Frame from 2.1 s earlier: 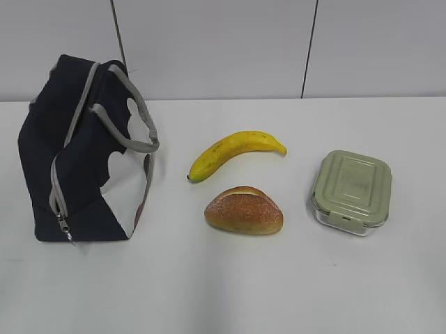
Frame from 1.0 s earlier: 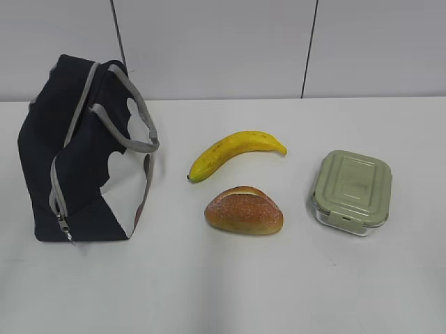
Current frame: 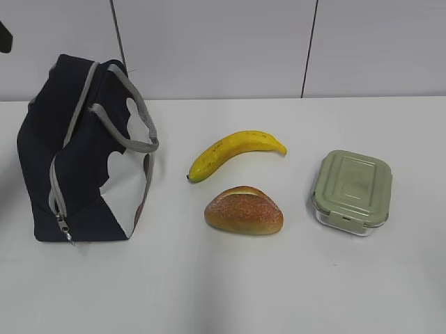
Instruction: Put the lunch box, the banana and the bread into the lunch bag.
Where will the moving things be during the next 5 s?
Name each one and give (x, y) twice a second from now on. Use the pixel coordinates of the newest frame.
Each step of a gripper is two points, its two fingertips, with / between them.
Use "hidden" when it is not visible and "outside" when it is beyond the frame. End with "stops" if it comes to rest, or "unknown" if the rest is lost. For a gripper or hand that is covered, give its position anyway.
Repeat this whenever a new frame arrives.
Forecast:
robot's left gripper: outside/(1, 46) (25, 82)/(54, 74) (47, 88)/(57, 86) (56, 93)/(56, 93) (67, 93)/(67, 93) (72, 92)/(72, 92) stops
robot's right gripper: outside outside outside outside outside outside outside outside (414, 185)/outside (377, 165)/(420, 178) (395, 158)/(431, 172)

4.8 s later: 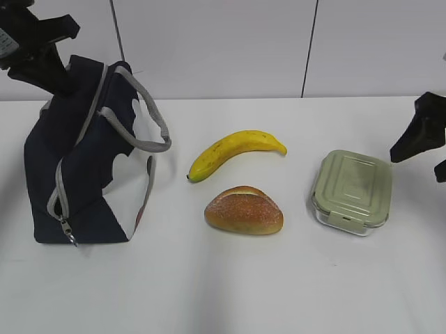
green-lidded lunch box: (352, 192) (352, 192) (352, 192) (352, 192) (352, 192) (352, 192) (352, 192) (351, 192) (344, 191) (343, 191) (340, 177)
robot's right gripper: (394, 162)/(434, 177) (384, 169)/(417, 183) (379, 185)/(409, 202) (369, 188)/(394, 207) (362, 191)/(383, 210) (368, 189)/(387, 209) (366, 187)/(382, 206) (365, 187)/(380, 206) (360, 192)/(370, 208) (359, 191)/(368, 206) (356, 177)/(365, 192)

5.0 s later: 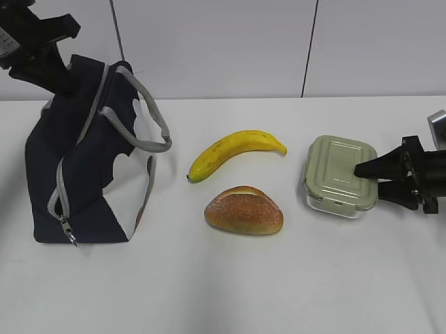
navy lunch bag: (93, 154) (97, 151) (102, 149) (104, 148) (107, 148) (110, 147) (109, 147) (110, 147) (107, 147) stops
green-lidded lunch box: (340, 177) (299, 121) (231, 49) (171, 55) (153, 92) (146, 108) (130, 118) (124, 125) (116, 135) (109, 146) (107, 154)
robot's left gripper: (72, 92)/(72, 92) (83, 86)/(83, 86) (93, 80)/(93, 80) (98, 77)/(98, 77) (100, 76)/(100, 76) (103, 74)/(103, 74) (102, 75)/(102, 75) (102, 75)/(102, 75) (101, 76)/(101, 75) (99, 78)/(99, 77) (98, 78)/(98, 78)
robot's right gripper: (356, 177)/(365, 192) (319, 122)/(328, 139) (253, 43)/(264, 66) (190, 36)/(207, 59) (167, 78)/(186, 96) (168, 96)/(189, 110) (136, 112)/(160, 123) (130, 111)/(154, 122) (106, 128)/(131, 138) (99, 137)/(124, 146) (96, 148)/(125, 157)

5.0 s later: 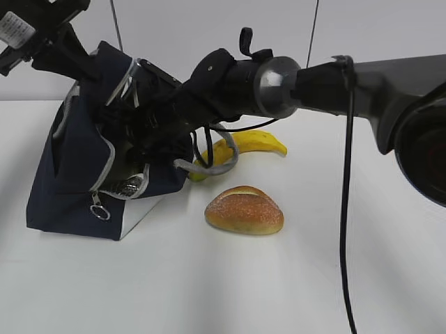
yellow banana: (235, 150) (235, 150) (235, 150) (235, 150) (235, 150) (235, 150) (234, 150) (232, 144) (223, 118) (210, 80) (197, 41)
robot's right gripper: (96, 148)/(125, 157) (133, 108)/(160, 118) (227, 112)/(251, 118) (232, 91)/(258, 102) (225, 109)/(248, 124) (216, 135)/(238, 149) (206, 140)/(227, 154) (208, 148)/(222, 158) (223, 113)/(240, 119) (236, 42)/(255, 43) (211, 20)/(230, 25)

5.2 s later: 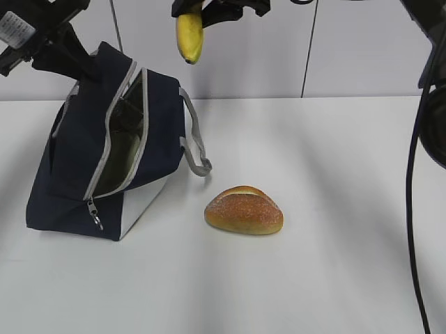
yellow banana: (191, 23) (160, 52) (143, 96) (124, 140) (105, 155) stops
brown bread roll: (244, 211) (244, 211) (244, 211) (244, 211) (244, 211) (244, 211) (244, 211) (244, 211) (244, 211) (243, 207) (248, 171)
robot's left gripper: (99, 78)/(99, 78) (95, 76)/(95, 76) (87, 73)/(87, 73) stops
robot's right gripper: (179, 13)/(198, 23) (133, 32)/(155, 40) (121, 94)/(144, 98) (101, 136)/(126, 137) (93, 132)/(134, 133) (157, 110)/(196, 100) (252, 192)/(275, 162) (266, 199)/(276, 162) (250, 222)/(252, 185) (242, 227)/(244, 195) (246, 218)/(247, 198)

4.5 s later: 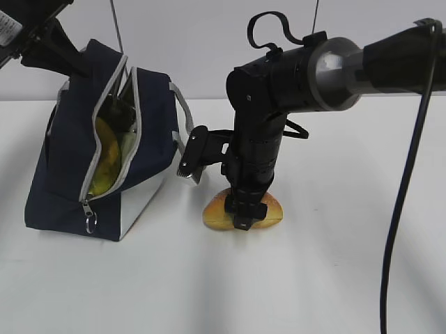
brown bread roll: (242, 208) (248, 173) (253, 137) (210, 136) (166, 134) (134, 134) (144, 139) stops
robot's right gripper: (242, 227)/(244, 194) (245, 218)/(246, 198) (253, 150)/(258, 128) (184, 98)/(204, 86) (122, 109)/(146, 111) (115, 124)/(148, 129) (111, 114)/(150, 113) (143, 83)/(180, 78) (200, 93)/(233, 98) (176, 117)/(198, 125) (170, 124)/(180, 129)

